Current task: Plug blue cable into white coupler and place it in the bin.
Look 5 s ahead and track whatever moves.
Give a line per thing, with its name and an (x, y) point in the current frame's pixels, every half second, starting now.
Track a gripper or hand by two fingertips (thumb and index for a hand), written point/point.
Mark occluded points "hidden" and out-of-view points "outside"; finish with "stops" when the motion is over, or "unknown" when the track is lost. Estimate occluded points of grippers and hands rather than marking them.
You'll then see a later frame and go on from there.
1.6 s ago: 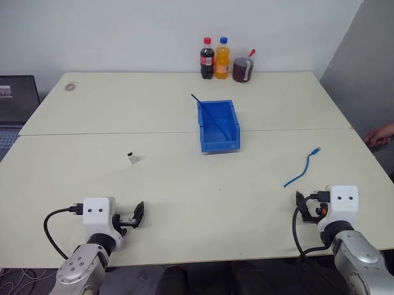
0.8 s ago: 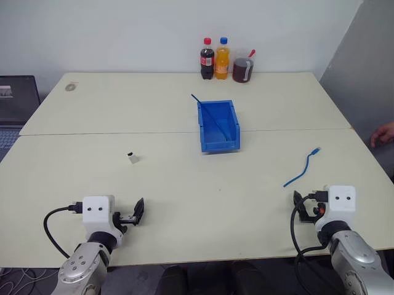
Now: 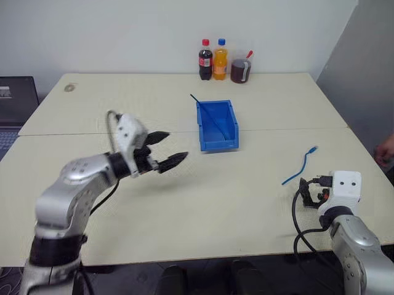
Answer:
blue network cable: (303, 167) (303, 167) (303, 167) (304, 167) (299, 171) (260, 175) (209, 185) (204, 184) (207, 185) stops
left gripper: (170, 133)/(188, 152) (198, 138)/(208, 163) (221, 141)/(224, 170) (222, 139)/(226, 168) (212, 147)/(219, 174) (165, 189)/(183, 211) (142, 228)/(171, 240) (132, 217)/(161, 229) (145, 171)/(159, 194) (172, 174)/(171, 198) (176, 178)/(174, 191)
right gripper: (301, 178)/(332, 178) (298, 167)/(326, 168) (297, 157)/(321, 160) (302, 156)/(317, 160) (299, 161)/(303, 161) (247, 171)/(249, 169) (193, 187)/(193, 182) (195, 190)/(193, 175) (224, 199)/(227, 174) (237, 208)/(244, 185) (243, 211)/(250, 189)
human hand: (376, 158)/(385, 166) (383, 157)/(389, 166) (386, 156)/(390, 164) (376, 154)/(381, 162) (379, 156)/(385, 165) (371, 154)/(377, 163) (370, 155)/(375, 164) (368, 154)/(373, 162) (374, 155)/(379, 164) (379, 156)/(385, 164) (377, 156)/(382, 164)

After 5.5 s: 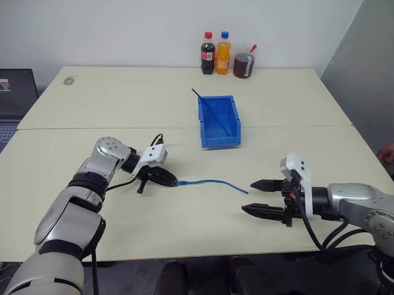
blue network cable: (210, 183) (251, 133) (257, 132) (259, 131) (261, 132) (261, 133) (257, 129) (258, 130) (259, 130) (260, 127) (259, 122)
left gripper: (178, 181)/(177, 185) (209, 162)/(209, 165) (213, 165)/(214, 170) (215, 167)/(216, 172) (217, 168)/(218, 172) (219, 168)/(220, 172) (220, 163)/(221, 167) (221, 163)/(223, 167) (223, 162)/(224, 167) (191, 164)/(203, 172) (141, 161)/(164, 165)
right gripper: (241, 208)/(250, 186) (225, 180)/(233, 167) (217, 172)/(222, 163) (213, 171)/(216, 167) (216, 167)/(219, 163) (221, 152)/(223, 150) (216, 160)/(219, 157) (217, 160)/(219, 158) (218, 160)/(220, 158) (220, 155)/(222, 152) (220, 148)/(222, 146)

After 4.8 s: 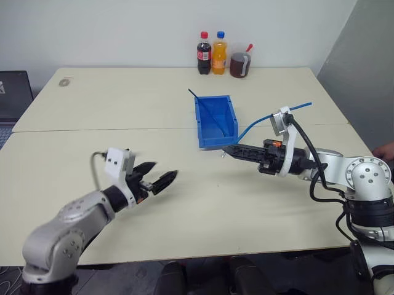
blue network cable: (262, 123) (254, 120) (261, 119) (261, 119) (255, 121) (243, 135) (231, 147) (226, 153) (220, 155) (232, 146) (249, 125)
small white coupler: (129, 154) (137, 151) (137, 152) (149, 160) (177, 180) (204, 190) (208, 191) (208, 191) (207, 192) (214, 187) (218, 169)
left gripper: (156, 163)/(178, 171) (119, 157)/(143, 157) (125, 153)/(144, 151) (144, 160)/(154, 159) (177, 179)/(183, 184) (206, 187)/(210, 197) (209, 187)/(213, 197) (209, 188)/(213, 198) (208, 189)/(212, 199) (208, 177)/(212, 193) (203, 161)/(211, 183)
right gripper: (222, 149)/(225, 147) (216, 147)/(219, 144) (222, 146)/(225, 144) (223, 149)/(226, 146) (220, 157)/(222, 153) (212, 176)/(214, 170) (208, 185)/(209, 179) (205, 190)/(205, 183) (205, 192)/(205, 185) (212, 183)/(213, 177) (219, 160)/(220, 157)
human hand: (372, 153)/(379, 161) (381, 157)/(389, 167) (382, 155)/(390, 166) (383, 155)/(391, 165) (384, 157)/(391, 165) (385, 157)/(392, 165) (385, 157)/(392, 165) (382, 156)/(391, 167) (381, 156)/(389, 167) (378, 155)/(386, 166) (373, 149)/(379, 161)

